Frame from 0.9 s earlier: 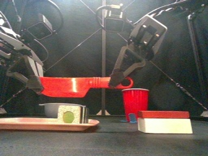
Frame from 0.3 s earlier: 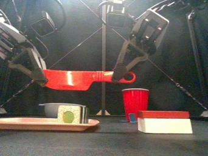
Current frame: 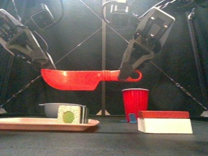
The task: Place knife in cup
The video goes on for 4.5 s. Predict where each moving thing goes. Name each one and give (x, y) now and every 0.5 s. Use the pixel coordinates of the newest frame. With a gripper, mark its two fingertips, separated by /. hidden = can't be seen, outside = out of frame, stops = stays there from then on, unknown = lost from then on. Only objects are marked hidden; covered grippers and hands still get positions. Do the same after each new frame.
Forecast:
red plastic knife: (86, 78) (101, 69) (117, 71) (129, 62) (141, 53) (148, 70) (148, 76) (147, 78) (144, 91) (142, 98)
left gripper: (46, 67)/(56, 71) (59, 59)/(55, 69) (62, 52)/(66, 64) (61, 50)/(64, 61) (61, 48)/(63, 59) (60, 49)/(62, 61) (60, 50)/(62, 61) (59, 51)/(61, 62) (59, 53)/(61, 63) (59, 53)/(61, 64)
right gripper: (121, 80)/(121, 77) (136, 68)/(135, 65) (149, 65)/(148, 63) (153, 52)/(151, 50) (157, 39)/(155, 37) (163, 56)/(160, 55) (162, 62)/(160, 61) (160, 64)/(157, 63) (157, 66)/(154, 66) (155, 67)/(151, 68)

